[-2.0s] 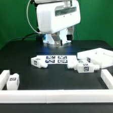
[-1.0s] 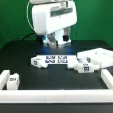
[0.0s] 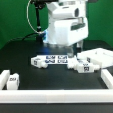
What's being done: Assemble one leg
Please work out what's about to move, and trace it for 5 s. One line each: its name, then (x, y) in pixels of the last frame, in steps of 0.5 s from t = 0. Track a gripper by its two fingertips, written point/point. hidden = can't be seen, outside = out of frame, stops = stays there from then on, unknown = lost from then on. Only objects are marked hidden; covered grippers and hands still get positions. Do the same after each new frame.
white tagged table leg: (88, 68) (88, 68) (88, 68) (88, 68) (88, 68) (88, 68) (85, 68) (80, 61) (70, 53) (56, 53) (51, 57)
white tagged table leg: (79, 65) (79, 65) (79, 65) (79, 65) (79, 65) (79, 65) (77, 63) stops
gripper: (70, 57)/(77, 53) (74, 58)/(81, 54) (87, 62)/(95, 57) (88, 62)/(95, 58) (87, 70)/(94, 64) (85, 73)/(92, 67) (87, 71)/(90, 68) (83, 66)/(87, 63) (68, 54)/(72, 52) (64, 55)/(69, 53) (50, 60)/(56, 58)

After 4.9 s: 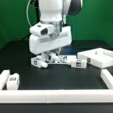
white tagged table leg: (50, 57) (55, 59) (54, 61) stops
white square tabletop: (100, 58) (100, 58) (100, 58) (100, 58) (100, 58) (100, 58) (101, 57) (97, 51) (92, 47) (87, 45) (81, 46)
gripper: (49, 59)/(55, 57) (54, 62)/(60, 60) (52, 64)/(61, 61) (60, 53)/(72, 49) (83, 55)/(95, 52) (86, 59)/(97, 56) (87, 61)/(97, 59) (87, 59)/(89, 59) (72, 40)/(73, 40) (66, 37)/(67, 37) (57, 45)/(58, 44)

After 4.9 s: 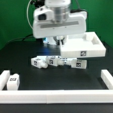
white square tabletop: (82, 45) (78, 51) (76, 58) (76, 65) (77, 73) (81, 77) (84, 81) stops
gripper: (60, 44)/(62, 44) (56, 46)/(57, 46) (52, 59)/(53, 58) (52, 62)/(53, 62) (52, 71)/(53, 70) (57, 80)/(58, 80) (58, 81)/(60, 81) (53, 81)/(65, 81) (34, 66)/(53, 65) (32, 68)/(51, 66) (6, 74)/(28, 71)

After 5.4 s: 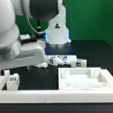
white tagged table leg: (13, 82) (13, 82) (13, 82) (13, 82) (14, 82) (15, 81) (21, 75) (26, 71) (29, 70) (31, 69) hidden
gripper: (4, 74)/(25, 71) (9, 68)/(29, 66) (6, 72)/(27, 70) (4, 80)/(25, 78) (6, 83)/(26, 81) (10, 84)/(22, 83) (13, 77)/(21, 77) (20, 72)/(27, 72) (25, 71)/(32, 71) (26, 70)/(35, 70) (21, 68)/(38, 69)

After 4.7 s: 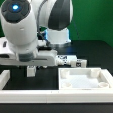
white tagged table leg: (31, 70) hidden hidden hidden (40, 49) (50, 54) (77, 53) (94, 59) (98, 63) (100, 67) (104, 71)
gripper: (22, 68)/(35, 68) (24, 69)/(40, 70) (23, 70)/(39, 71) (27, 70)/(35, 70) (34, 53)/(42, 53) (36, 54)/(44, 55) (75, 50)/(85, 51) (87, 55)/(97, 55) (93, 58)/(103, 57) (96, 63)/(107, 63) (101, 68)/(111, 68)

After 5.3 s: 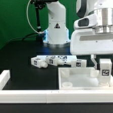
white tagged table leg: (105, 73) (104, 73) (103, 74) (103, 74) (103, 74) (103, 74) (103, 74) (103, 74) (104, 74) (106, 74) (107, 74)
gripper: (101, 70)/(111, 69) (101, 71)/(111, 71) (101, 71)/(111, 70) (94, 71)/outside (91, 69)/outside (90, 66)/outside (92, 69)/outside (98, 69)/(109, 70) (101, 69)/(110, 71) (110, 69)/outside (105, 68)/outside

